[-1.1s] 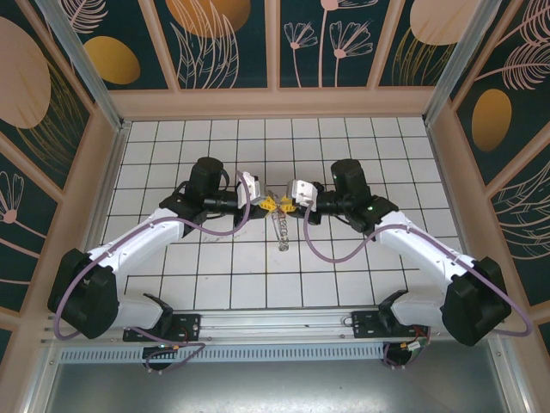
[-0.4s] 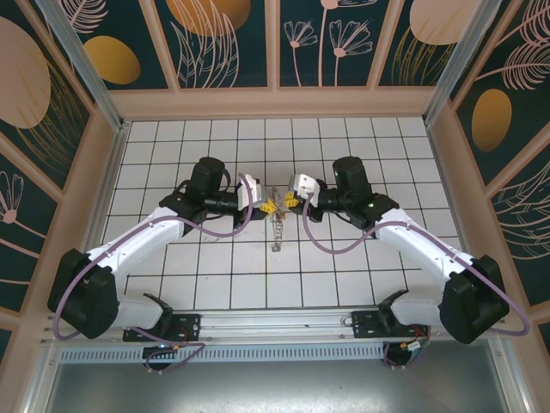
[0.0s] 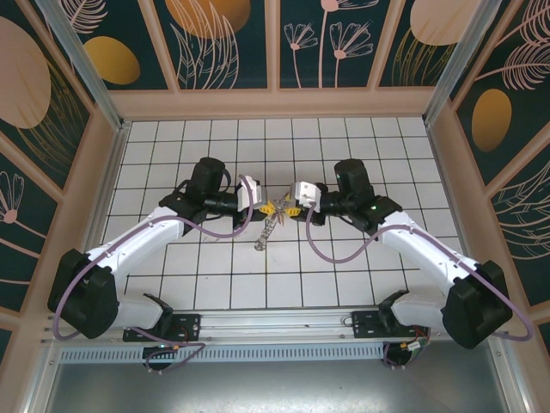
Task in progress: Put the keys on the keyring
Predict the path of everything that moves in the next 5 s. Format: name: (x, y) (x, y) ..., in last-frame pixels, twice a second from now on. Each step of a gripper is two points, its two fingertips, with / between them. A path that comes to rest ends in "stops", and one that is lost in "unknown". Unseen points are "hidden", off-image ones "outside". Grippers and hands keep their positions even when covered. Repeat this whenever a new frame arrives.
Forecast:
metal keyring holder plate: (272, 223) (270, 228) (272, 219) (273, 219) (269, 219) (273, 213) (270, 216) (270, 221) (276, 225) (281, 234) (283, 235)
key with red tag: (280, 216) (278, 219) (281, 218) (281, 216) (280, 215) (282, 210) (276, 213) (277, 219) (288, 229) (305, 248) (309, 250)
key with yellow tag: (284, 202) (280, 209) (280, 211) (279, 212) (278, 212) (280, 209) (276, 211) (278, 217) (290, 227) (304, 246) (307, 247)
robot's left gripper: (273, 210)/(273, 211) (273, 210)/(273, 211) (271, 210)/(271, 211) (271, 210)/(271, 211) (270, 206)/(270, 207) (273, 201)/(274, 213) (247, 176)/(256, 189) (240, 172)/(251, 183) (245, 176)/(255, 187) (246, 177)/(256, 188) (252, 180)/(263, 187)
robot's right gripper: (286, 210)/(287, 200) (280, 213)/(280, 209) (282, 207)/(282, 207) (279, 204)/(279, 204) (281, 201)/(281, 201) (282, 199)/(282, 199) (277, 195)/(277, 195) (279, 206)/(279, 206) (290, 218)/(290, 218) (297, 232)/(301, 227) (310, 218)/(317, 218)

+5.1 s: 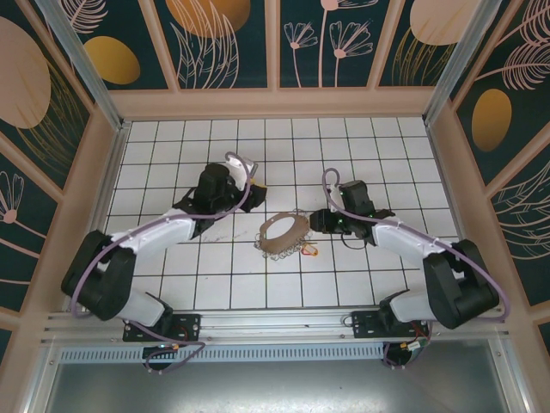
key with yellow tag: (308, 247) (306, 245) (305, 239) (304, 233) stops
robot's left gripper: (254, 182)/(265, 188) (261, 202)/(271, 205) (254, 197)/(264, 199) (213, 176)/(237, 177) (160, 176)/(194, 169) (144, 187)/(178, 179) (140, 194)/(173, 188) (150, 193)/(181, 190) (145, 188)/(176, 183) stops
robot's right gripper: (310, 221)/(317, 222) (303, 227)/(309, 228) (290, 212)/(295, 212) (333, 166)/(351, 162) (377, 190)/(399, 192) (373, 191)/(393, 192) (371, 184)/(400, 187) stops

